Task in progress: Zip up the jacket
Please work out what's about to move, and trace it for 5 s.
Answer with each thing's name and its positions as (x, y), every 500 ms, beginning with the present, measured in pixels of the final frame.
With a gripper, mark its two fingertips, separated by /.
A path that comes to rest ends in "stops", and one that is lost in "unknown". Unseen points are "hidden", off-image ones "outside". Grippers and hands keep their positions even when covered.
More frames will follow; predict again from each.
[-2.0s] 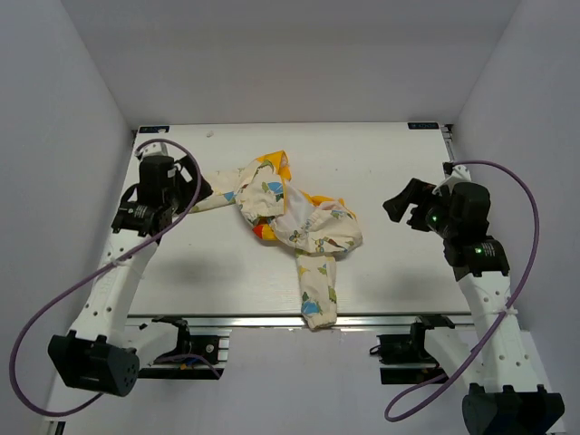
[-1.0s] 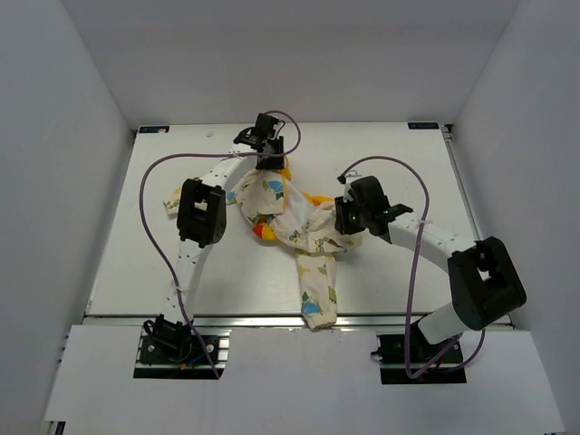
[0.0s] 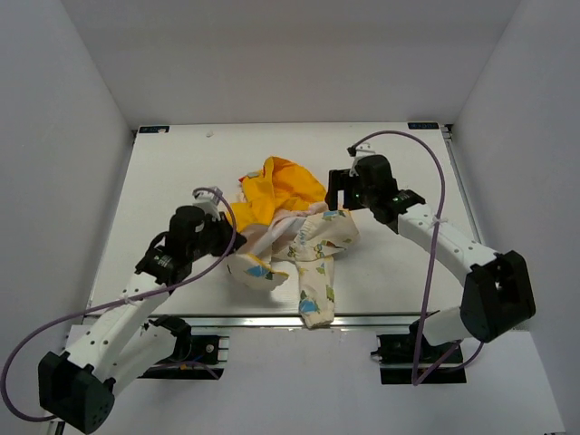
cream patterned jacket with yellow hood: (290, 230) (288, 232) (287, 232) (287, 207) (310, 147) (309, 197) (290, 191) (289, 193) (289, 194) (292, 195) (290, 205)
robot's left gripper: (245, 238)/(245, 238) (233, 256)/(233, 256) (229, 256)/(229, 256) (226, 217)/(226, 217) (197, 156)/(197, 156) (184, 144)/(184, 144) (242, 169)/(242, 169) (250, 177)/(276, 173) (188, 243)/(215, 227) (186, 251)/(213, 235) (194, 248)/(220, 232)
robot's right gripper: (326, 199)/(351, 195) (296, 193)/(316, 180) (303, 204)/(319, 196) (314, 166)/(314, 166) (400, 79)/(400, 79) (418, 90)/(418, 90) (328, 153)/(349, 148) (324, 160)/(347, 155) (267, 206)/(286, 200) (262, 212)/(262, 212) (291, 254)/(294, 254)

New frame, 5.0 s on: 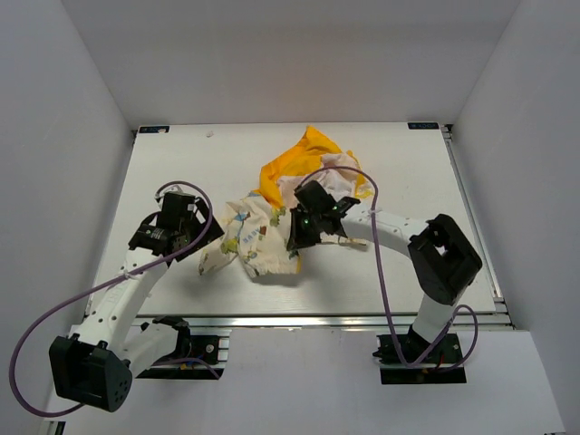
robot's left gripper: (193, 248)/(219, 232) (208, 243)/(234, 230) (258, 226)/(282, 218) (269, 220)/(292, 212) (269, 213)/(292, 205) (268, 213)/(291, 204) (262, 212)/(285, 201) (266, 181)/(291, 177) (310, 186)/(334, 188) (315, 180)/(315, 180) (295, 168)/(306, 168)
robot's right gripper: (288, 247)/(289, 247) (298, 237)/(323, 237) (348, 233)/(368, 236) (358, 236)/(358, 236) (364, 216)/(366, 216) (306, 263)/(307, 261) (315, 290)/(317, 287) (321, 250)/(345, 239) (353, 249)/(379, 249) (383, 241)/(383, 241) (402, 210)/(417, 213)

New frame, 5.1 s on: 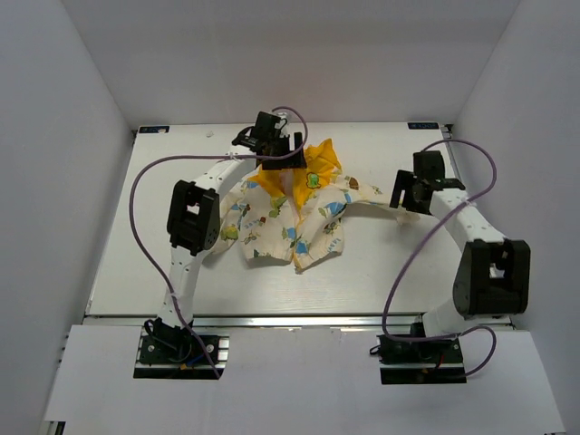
robot's left gripper: (282, 167)/(305, 166) (246, 189)/(272, 186) (234, 235)/(260, 230) (235, 234)/(261, 229) (233, 233)/(259, 227) (242, 230)/(268, 228) (260, 243)/(286, 248) (267, 248)/(292, 254) (270, 256)/(286, 259) (270, 256)/(289, 259) (284, 258)/(291, 259)
robot's right gripper: (396, 205)/(423, 211) (313, 244)/(335, 231) (301, 264)/(316, 253) (297, 263)/(311, 254) (298, 254)/(305, 251) (308, 253)/(308, 253) (330, 243)/(330, 243) (333, 248)/(333, 248) stops

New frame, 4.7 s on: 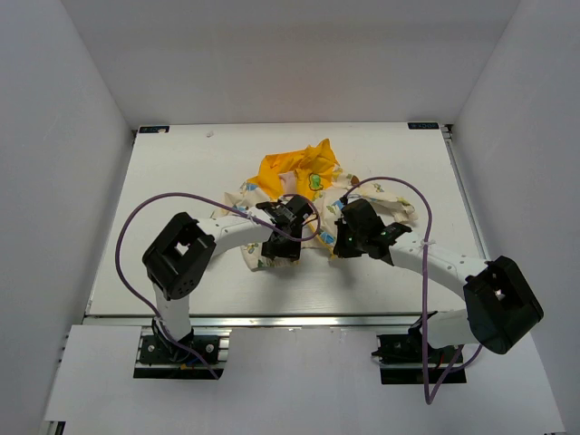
robot's left gripper: (273, 257)/(292, 259) (287, 258)/(289, 258) (281, 231)/(282, 231) (284, 216)/(286, 216) (292, 200)/(294, 200) (291, 197)/(293, 197) (290, 193)/(292, 193) (291, 193)/(292, 193) (291, 194)/(293, 194) stops
robot's right gripper: (336, 251)/(336, 251) (337, 252)/(337, 252) (342, 251)/(342, 251) (328, 223)/(328, 223) (317, 206)/(317, 206) (314, 199)/(314, 199) stops

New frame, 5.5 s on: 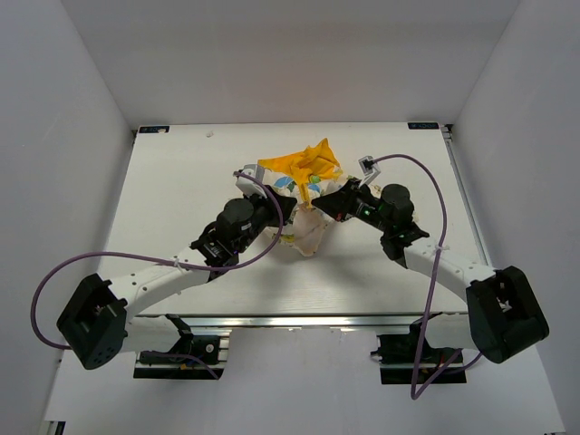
cream patterned jacket with yellow hood: (302, 198) (302, 198) (302, 198) (302, 199) (301, 201) (300, 205) (299, 208) stops
robot's left gripper: (293, 198)/(295, 198) (293, 197)/(294, 197) (293, 198)/(295, 198) (296, 199)/(297, 199) (297, 208)/(298, 208) (302, 216)/(303, 216) (303, 224)/(304, 225) (304, 230)/(305, 231) (299, 233)/(305, 236) (294, 235)/(304, 240) (300, 232)/(306, 234)
robot's right gripper: (313, 200)/(313, 200) (314, 202)/(314, 202) (313, 200)/(313, 200) (313, 198)/(313, 198) (313, 198)/(313, 198) (310, 206)/(310, 206) (312, 207)/(312, 207) (312, 207)/(312, 207) (311, 214)/(311, 214) (309, 215)/(309, 215) (307, 220)/(307, 220)

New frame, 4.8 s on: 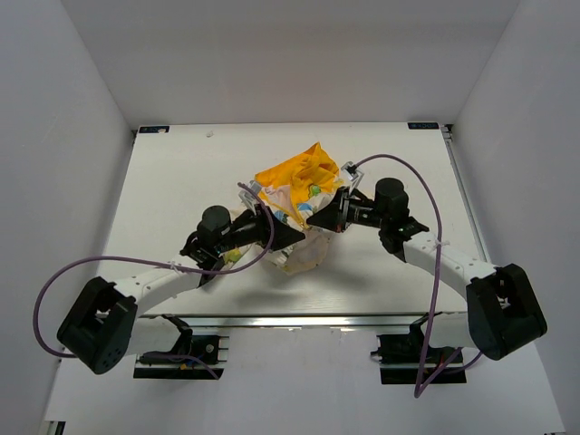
robot's left gripper: (297, 231)/(305, 235) (302, 231)/(305, 232) (303, 234)/(303, 234) (302, 237)/(302, 237) (304, 242)/(304, 242) (301, 245)/(301, 245) (301, 253)/(301, 253) (300, 252)/(300, 252) (299, 253)/(299, 253) (291, 244)/(307, 253) (293, 245)/(297, 245)
robot's right gripper: (307, 219)/(307, 219) (308, 220)/(308, 220) (308, 220)/(308, 220) (305, 219)/(305, 219) (302, 220)/(302, 220) (302, 222)/(302, 222) (302, 235)/(304, 233) (303, 243)/(305, 242) (303, 242)/(303, 242) stops

